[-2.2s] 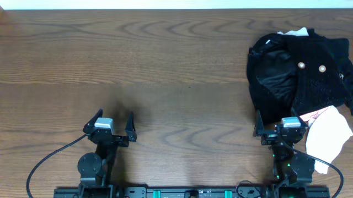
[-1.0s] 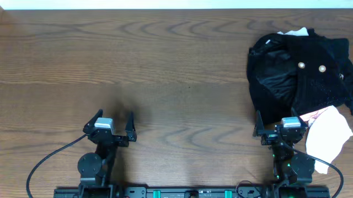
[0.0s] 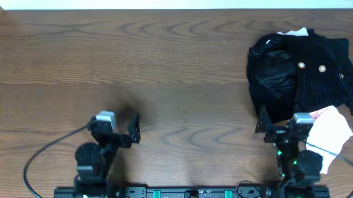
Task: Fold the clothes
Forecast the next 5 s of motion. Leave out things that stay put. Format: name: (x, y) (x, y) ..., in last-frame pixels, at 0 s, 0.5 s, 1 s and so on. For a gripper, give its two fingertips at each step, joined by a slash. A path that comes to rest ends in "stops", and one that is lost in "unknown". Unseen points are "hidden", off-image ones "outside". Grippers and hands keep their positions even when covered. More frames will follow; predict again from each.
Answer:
black buttoned skirt: (295, 76) (295, 76) (295, 76) (295, 76) (295, 76) (295, 76) (295, 76) (292, 75) (287, 74) (222, 66) (209, 72)
robot's left gripper: (110, 110)/(137, 113) (119, 87)/(144, 85) (162, 72)/(179, 76) (192, 78)/(211, 88) (172, 78)/(194, 84) (117, 73)/(142, 70) (114, 73)/(139, 70) (114, 74)/(139, 70) (114, 73)/(139, 69) (94, 81)/(119, 72) (94, 83)/(120, 75)
robot's right gripper: (264, 105)/(295, 105) (272, 73)/(306, 76) (271, 82)/(299, 84) (276, 83)/(303, 86) (287, 83)/(292, 83) (271, 70)/(274, 70) (284, 72)/(309, 73) (295, 82)/(306, 83) (277, 59)/(277, 59) (214, 37)/(214, 37) (172, 61)/(188, 57)

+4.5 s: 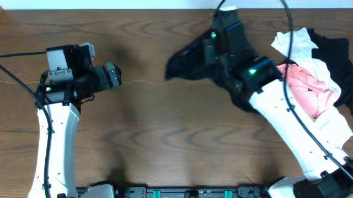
black buttoned skirt: (222, 66) (209, 72) (202, 76) stops
robot's left gripper: (94, 81)/(119, 72) (94, 83)/(120, 75) (99, 82)/(123, 74) (126, 72)/(147, 68) (128, 55)/(149, 53) (136, 53)/(155, 54) (125, 57)/(145, 57) (124, 58)/(142, 63) (127, 54)/(145, 62) (138, 56)/(155, 65) (140, 56)/(152, 62)
robot's right gripper: (214, 37)/(214, 37) (172, 61)/(188, 57) (184, 76)/(205, 71) (185, 84)/(206, 80) (183, 111)/(202, 107) (183, 125)/(202, 121) (184, 125)/(203, 122) (182, 124)/(202, 121) (179, 128)/(198, 125) (180, 123)/(197, 121) (186, 115)/(191, 115)

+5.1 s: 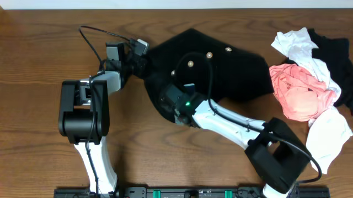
black buttoned skirt: (202, 74) (199, 67) (191, 59) (174, 47) (176, 51) (179, 56) (185, 29) (182, 21) (178, 20) (179, 11) (189, 18)
robot's left gripper: (145, 58)/(148, 60) (146, 53)/(147, 53) (135, 15)/(135, 16) (100, 4)/(101, 4) (75, 20)/(76, 21) (86, 4)/(87, 4) outside outside outside outside outside
robot's right gripper: (191, 113)/(191, 113) (207, 97)/(207, 97) (219, 64)/(219, 64) (261, 22)/(261, 22) (277, 20)/(277, 20) (280, 3)/(280, 3) outside outside outside outside outside

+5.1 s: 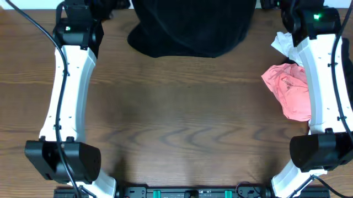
black buttoned skirt: (192, 21) (201, 51) (206, 65) (211, 69) (213, 70) (213, 70) (213, 70) (213, 70) (214, 75) (214, 78) (214, 81)
robot's left gripper: outside (105, 37)/(107, 36) (107, 62)/(109, 61) (119, 72)/(121, 71) (142, 87)/(143, 87) (171, 95)/(171, 95) (191, 107)/(192, 107) (192, 116)/(192, 117) (202, 128)/(202, 128) (214, 147)/(215, 147) (202, 114)/(202, 114)
robot's right gripper: outside (268, 40)/(268, 40) (257, 65)/(261, 64) (255, 76)/(265, 75) (247, 70)/(259, 68) (235, 71)/(245, 70) (235, 65)/(247, 64) (244, 60)/(257, 61) (250, 60)/(265, 62) (249, 62)/(266, 64) (249, 66)/(266, 69)

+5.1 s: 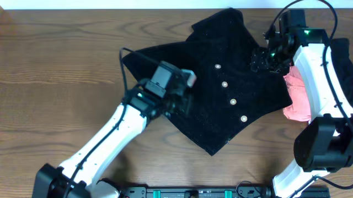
black buttoned skirt: (214, 82) (214, 82) (214, 82) (214, 82) (212, 82) (211, 84) (212, 88) (212, 91) (212, 91) (208, 91) (198, 94)
robot's left gripper: (190, 102)/(190, 102) (162, 71)/(163, 71) (140, 63)/(140, 63) (141, 67)/(141, 67) (137, 74)/(138, 74) (141, 98)/(142, 98) (152, 124)/(152, 123) (164, 131)/(164, 130) (162, 126)/(163, 126) (144, 118)/(144, 118) (126, 115)/(126, 115)
robot's right gripper: (248, 67)/(266, 70) (227, 87)/(239, 89) (226, 101)/(228, 101) (241, 96)/(243, 97) (245, 94)/(245, 94) (250, 71)/(250, 71) (247, 63)/(247, 63) (249, 58)/(249, 58) (241, 57)/(251, 59) (233, 48)/(257, 53) (226, 64)/(248, 68)

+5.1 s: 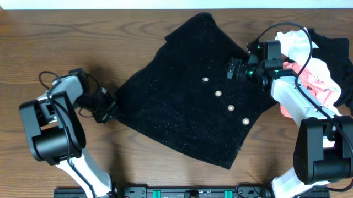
black buttoned skirt: (196, 95) (186, 92) (182, 92) (180, 92) (180, 92) (180, 91) (182, 88) (186, 82) (192, 77) stops
robot's left gripper: (123, 115)/(123, 115) (108, 100)/(108, 100) (103, 97)/(109, 88) (95, 95)/(105, 85) (98, 80)/(115, 72) (97, 78)/(115, 71) (105, 74)/(123, 69) (111, 72)/(129, 68) (111, 72)/(129, 68) (108, 85)/(128, 81) (104, 110)/(125, 104)
robot's right gripper: (225, 68)/(247, 72) (223, 78)/(244, 83) (234, 69)/(257, 74) (242, 86)/(266, 95) (246, 100)/(270, 114) (246, 107)/(256, 114) (257, 79)/(257, 79) (255, 60)/(255, 60) (264, 42)/(266, 42) (256, 52)/(280, 57) (234, 83)/(260, 87)

